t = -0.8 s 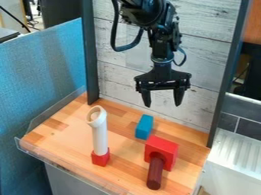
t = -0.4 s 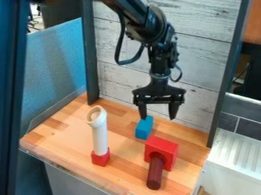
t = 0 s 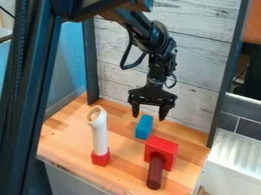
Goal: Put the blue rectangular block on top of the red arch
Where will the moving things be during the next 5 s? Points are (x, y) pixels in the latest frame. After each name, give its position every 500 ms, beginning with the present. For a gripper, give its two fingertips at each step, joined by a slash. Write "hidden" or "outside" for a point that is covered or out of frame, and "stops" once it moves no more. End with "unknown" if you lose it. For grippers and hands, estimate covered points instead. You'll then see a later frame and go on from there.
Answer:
blue rectangular block: (144, 127) (144, 127) (144, 127) (144, 127) (144, 127) (144, 127) (149, 123) (156, 118) (161, 115) (161, 117) (165, 123)
black robot gripper: (135, 118)/(161, 121) (136, 120)/(162, 123) (138, 123)/(163, 126) (139, 125)/(163, 130) (137, 123)/(161, 128) (134, 125)/(157, 130) (139, 124)/(161, 126) (147, 121)/(166, 121) (153, 121)/(170, 118) (157, 124)/(172, 117) (162, 131)/(175, 122)

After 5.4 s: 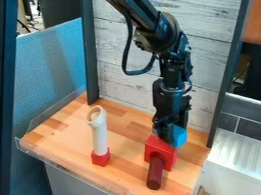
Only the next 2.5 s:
blue rectangular block: (170, 134) (165, 135) (162, 135) (161, 135) (163, 139) (164, 139)
black robot gripper: (167, 143)/(181, 132) (164, 144)/(176, 132) (161, 145)/(173, 132) (161, 145)/(172, 132) (161, 149)/(174, 135) (161, 150)/(177, 135)

